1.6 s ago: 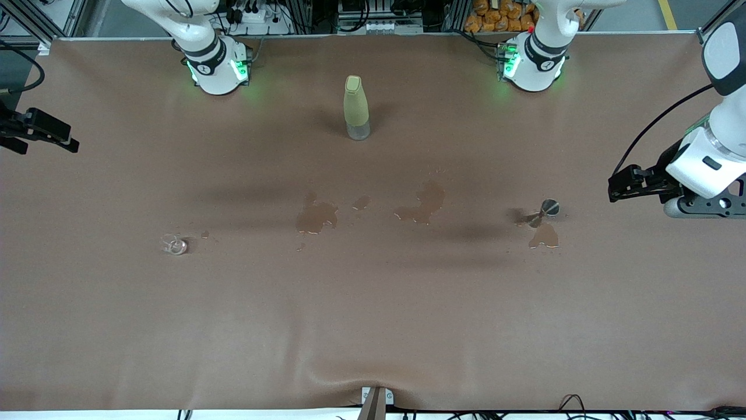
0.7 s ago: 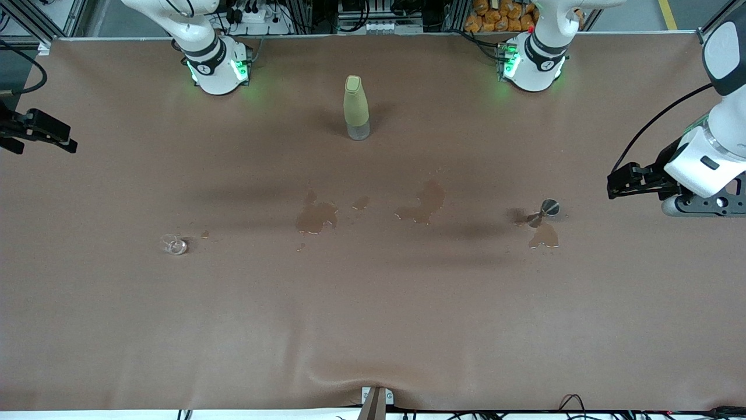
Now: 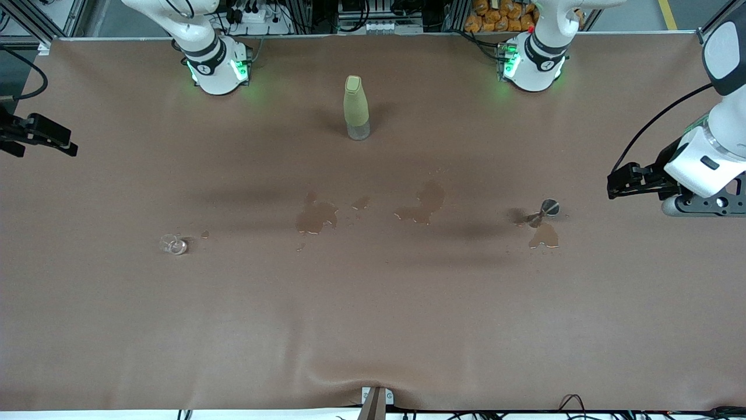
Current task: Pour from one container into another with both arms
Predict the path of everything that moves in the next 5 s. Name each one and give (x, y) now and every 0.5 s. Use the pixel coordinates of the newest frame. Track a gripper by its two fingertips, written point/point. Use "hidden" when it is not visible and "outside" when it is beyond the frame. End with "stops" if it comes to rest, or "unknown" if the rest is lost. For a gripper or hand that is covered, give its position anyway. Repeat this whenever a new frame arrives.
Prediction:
robot's left gripper: (611, 196)/(657, 196) (611, 196)/(657, 196) (611, 196)/(657, 196) (612, 196)/(659, 197) (614, 192)/(661, 201) (622, 182)/(655, 213) (617, 185)/(631, 226) (604, 188)/(605, 227) (579, 194)/(573, 227) (559, 190)/(552, 220) (547, 194)/(541, 224)
robot's right gripper: (26, 153)/(75, 152) (23, 153)/(73, 152) (21, 153)/(70, 152) (20, 153)/(70, 152) (6, 154)/(58, 149) outside/(7, 132) outside outside (42, 231)/(53, 195) (87, 243)/(97, 212) (119, 250)/(131, 222)

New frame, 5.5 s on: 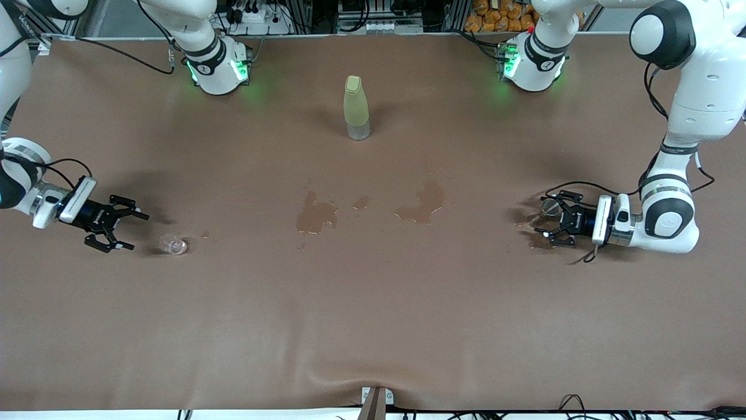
small clear glass cup: (175, 245) (175, 245) (175, 245) (175, 245) (175, 245) (175, 245) (176, 245) (174, 244) (172, 235) (170, 225) (168, 215)
steel jigger: (544, 213) (544, 213) (544, 213) (542, 218) (532, 224) (500, 234) (451, 247) (375, 234) (343, 221) (320, 208) (296, 195)
robot's left gripper: (540, 200)/(535, 229) (537, 203)/(533, 225) (539, 205)/(536, 225) (537, 213)/(536, 220) (526, 224)/(525, 231) (493, 236)/(492, 243) (449, 250)/(449, 258) (365, 236)/(365, 243) (337, 230)/(337, 238) (314, 215)/(314, 223) (293, 199)/(292, 206)
robot's right gripper: (134, 247)/(148, 220) (140, 245)/(156, 218) (144, 251)/(162, 224) (151, 254)/(169, 228) (162, 257)/(179, 232) (170, 262)/(188, 236) (182, 262)/(195, 244) (190, 256)/(193, 252) (195, 257)/(198, 252) (204, 251)/(206, 247) (196, 225)/(197, 219)

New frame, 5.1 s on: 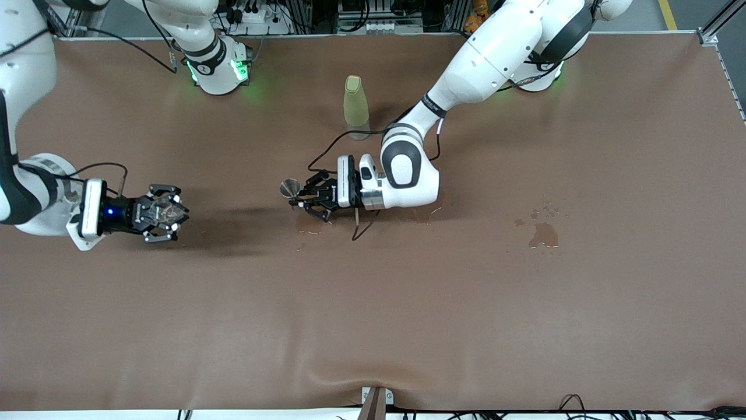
small clear glass cup: (168, 213) (181, 189) (216, 178) (248, 173) (270, 165) (285, 158) (284, 153) stops
robot's right gripper: (194, 217)/(195, 211) (209, 190)/(209, 184) (243, 179)/(243, 173) (276, 176)/(276, 170) (304, 170)/(304, 164) (312, 164)/(313, 158) (311, 157)/(311, 151) stops

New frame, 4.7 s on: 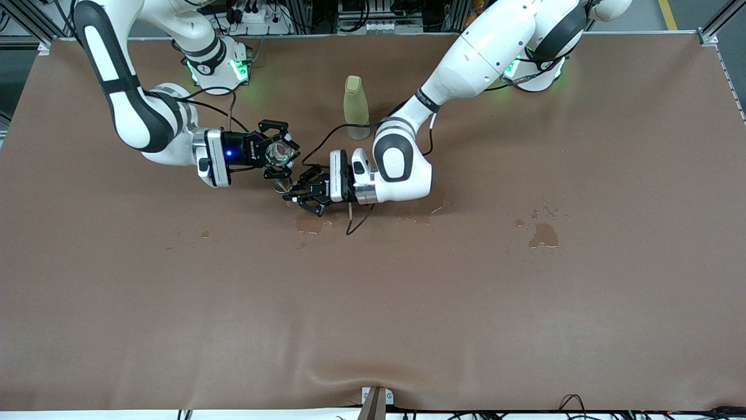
small clear glass cup: (280, 153) (279, 153) (279, 152) (276, 152) (275, 153) (275, 154) (275, 154) (275, 154) (274, 154) (274, 154) (263, 158)

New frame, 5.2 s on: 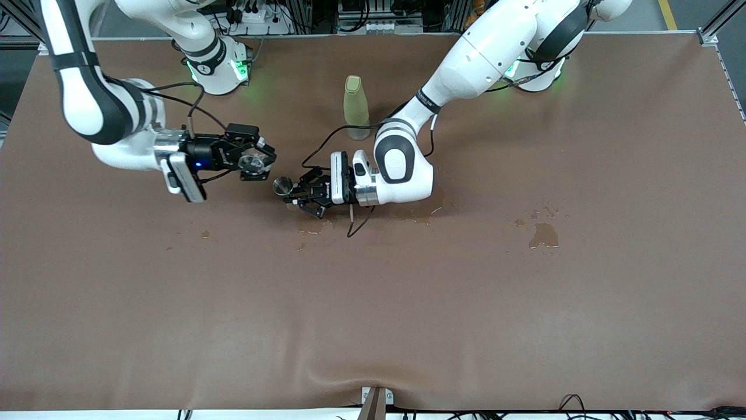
small clear glass cup: (253, 162) (198, 169) (173, 182) (149, 196) (158, 209) (179, 217) (189, 225) (189, 234) (189, 236) stops
steel jigger: (284, 190) (290, 198) (344, 212) (400, 226) (451, 228) (472, 222) (503, 217) (533, 216) (542, 215) stops
robot's left gripper: (283, 193)/(283, 200) (287, 200)/(287, 208) (316, 218)/(317, 225) (391, 230)/(390, 238) (444, 230)/(443, 238) (467, 224)/(466, 231) (497, 218)/(496, 225) (530, 218)/(530, 225) (538, 216)/(539, 222) stops
robot's right gripper: (286, 157)/(284, 152) (231, 175)/(232, 169) (178, 179)/(179, 173) (170, 203)/(171, 197) (184, 217)/(185, 212) (203, 223)/(203, 219) (212, 231)/(213, 227) (209, 242)/(210, 237) (210, 245)/(211, 241) (211, 245)/(212, 240) (204, 254)/(209, 231)

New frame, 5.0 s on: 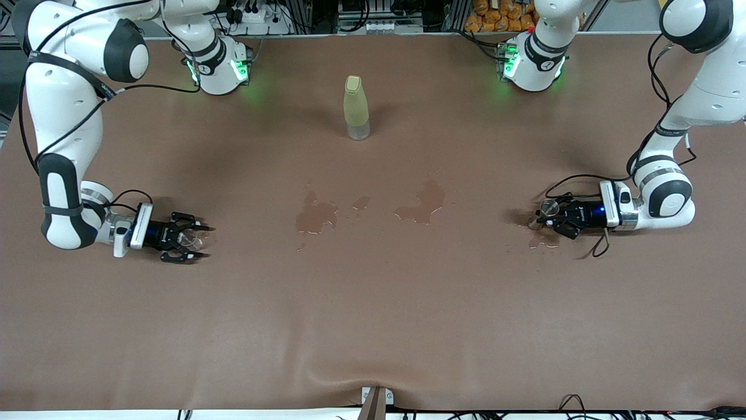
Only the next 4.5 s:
robot's left gripper: (536, 214)/(537, 220) (539, 207)/(541, 227) (548, 202)/(551, 230) (579, 211)/(577, 237) (607, 209)/(602, 234) (637, 196)/(632, 220) (628, 191)/(628, 224) (609, 190)/(628, 232) (597, 191)/(630, 223) (585, 187)/(628, 213)
robot's right gripper: (203, 254)/(209, 231) (184, 257)/(191, 228) (146, 248)/(152, 216) (92, 226)/(105, 194) (47, 189)/(75, 165) (47, 157)/(88, 141) (44, 144)/(92, 133) (19, 140)/(72, 134) (19, 141)/(71, 136) (32, 141)/(81, 137)

